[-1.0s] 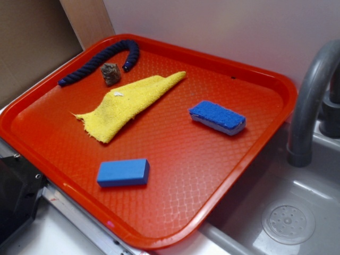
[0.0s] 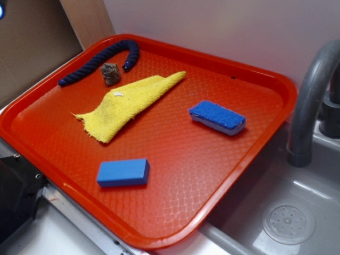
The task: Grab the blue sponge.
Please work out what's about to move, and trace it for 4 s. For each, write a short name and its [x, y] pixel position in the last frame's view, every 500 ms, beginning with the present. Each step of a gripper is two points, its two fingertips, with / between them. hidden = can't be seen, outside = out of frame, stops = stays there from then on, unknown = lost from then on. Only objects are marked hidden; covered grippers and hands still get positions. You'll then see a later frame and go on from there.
blue sponge: [217, 117] [217, 117] [217, 117] [217, 117] [219, 116] [224, 115] [225, 114] [209, 98] [182, 73]
robot's right gripper: [11, 6]/[5, 38] [104, 21]/[88, 56] [164, 37]/[151, 71] [199, 57]/[186, 90] [214, 82]/[197, 112] [223, 87]/[203, 117] [235, 94]/[211, 124] [230, 98]/[214, 119] [176, 58]/[169, 85]

